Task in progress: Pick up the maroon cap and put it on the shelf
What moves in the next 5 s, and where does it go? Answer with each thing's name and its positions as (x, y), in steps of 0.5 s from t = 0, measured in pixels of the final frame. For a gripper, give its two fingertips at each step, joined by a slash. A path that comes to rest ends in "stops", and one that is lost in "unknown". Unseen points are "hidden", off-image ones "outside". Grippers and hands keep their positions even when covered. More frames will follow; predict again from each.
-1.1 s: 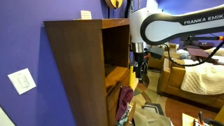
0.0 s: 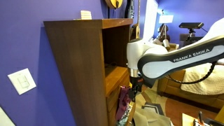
maroon cap: (124, 101) (124, 101) (124, 101) (124, 101) (124, 101) (124, 101) (124, 101) (124, 101) (125, 99) (131, 92) (134, 81)
gripper: (140, 91)/(134, 100) (135, 96)/(128, 103) (135, 96)/(128, 103) (138, 94)/(131, 101) (139, 93)/(132, 99) (137, 92)/(130, 97) (134, 93)/(128, 97) (131, 95)/(129, 96) (131, 93)/(130, 94) (136, 85)/(136, 86) (139, 75)/(139, 75)

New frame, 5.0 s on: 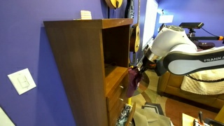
maroon cap: (134, 81) (128, 77) (122, 74) (117, 72) (115, 73) stops
gripper: (139, 75)/(139, 75) (137, 63)/(136, 63) (122, 60)/(122, 60) (112, 62)/(112, 63) (107, 62)/(107, 62) (105, 62)/(103, 62) (107, 61)/(100, 62) (113, 62)/(104, 64) (125, 64)/(116, 67) (139, 61)/(132, 65) (151, 56)/(145, 62)

